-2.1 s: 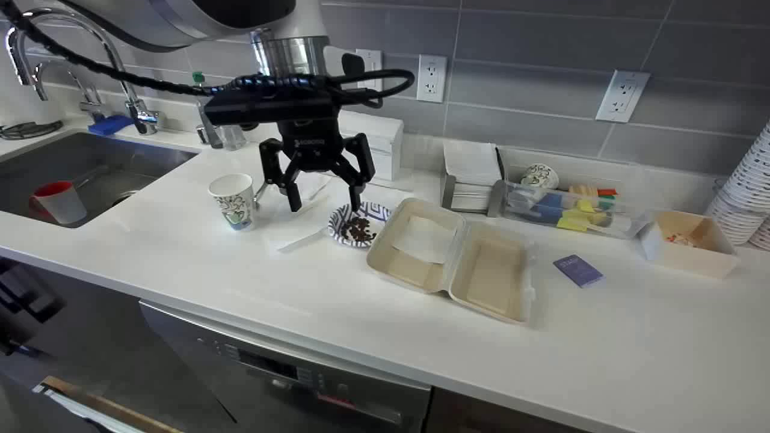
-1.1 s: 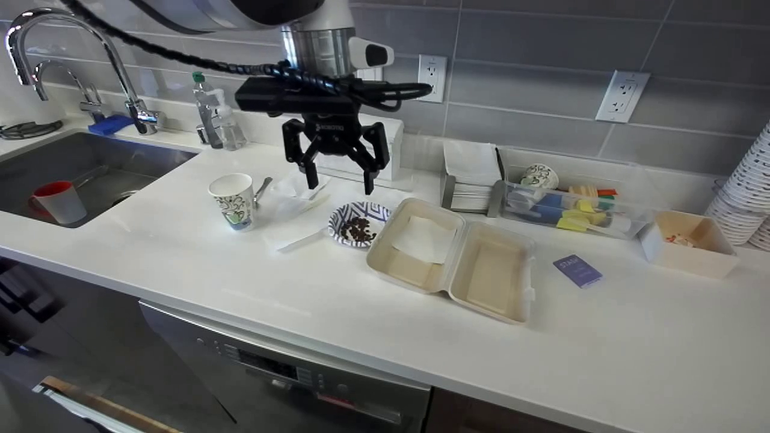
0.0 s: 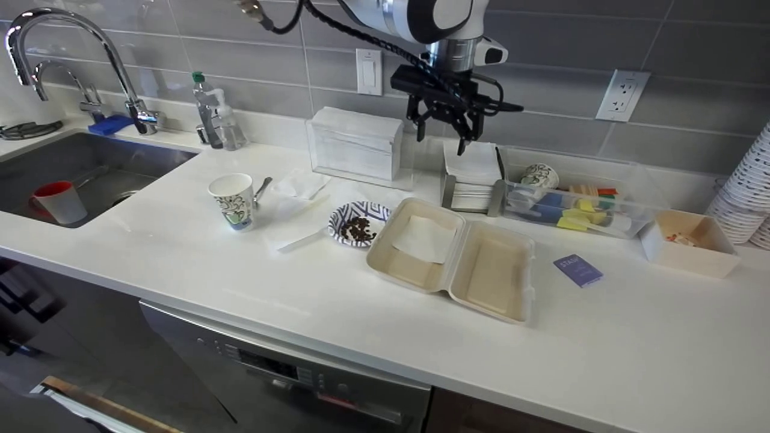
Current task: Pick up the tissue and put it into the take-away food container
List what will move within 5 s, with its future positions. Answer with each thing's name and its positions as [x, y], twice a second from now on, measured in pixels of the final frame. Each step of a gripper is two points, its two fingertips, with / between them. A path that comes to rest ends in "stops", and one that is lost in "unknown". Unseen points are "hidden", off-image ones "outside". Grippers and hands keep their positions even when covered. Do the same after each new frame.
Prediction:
gripper: [460, 154]/[423, 142] [471, 153]/[435, 141] [473, 158]/[439, 143] [479, 164]/[450, 149] [476, 162]/[458, 153] [474, 163]/[460, 155] [472, 159]/[464, 155] [469, 158]/[467, 157] [471, 151]/[471, 150] stops

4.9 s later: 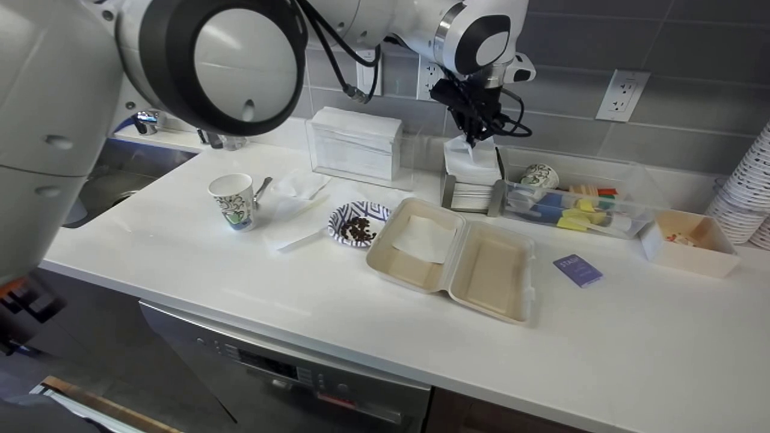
white tissue: [470, 154] [468, 157] [468, 156] [468, 155] [466, 154] [433, 181] [413, 224] [414, 232] [420, 250] [413, 262] [411, 265]
gripper: [472, 149]/[469, 148] [468, 153]/[466, 151] [467, 152]/[466, 152] [470, 150]/[469, 149] [469, 152]/[468, 152] [436, 179]/[435, 178] [408, 220]/[407, 219] [410, 224]/[410, 224] [419, 248]/[418, 247] [423, 260]/[413, 251] [431, 261]/[403, 240]

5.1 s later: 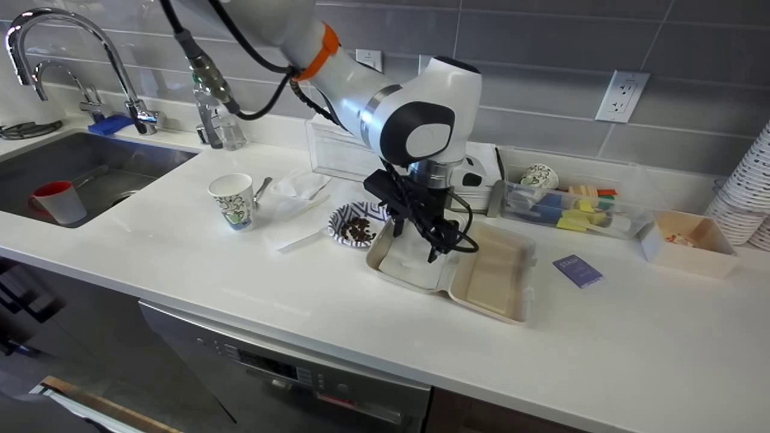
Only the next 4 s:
gripper: [431, 260]/[398, 238] [429, 261]/[391, 243] [439, 268]/[398, 254] [433, 272]/[391, 260] [430, 277]/[387, 266] [428, 282]/[386, 272] [425, 287]/[384, 274] [428, 281]/[386, 268] [440, 247]/[398, 233]

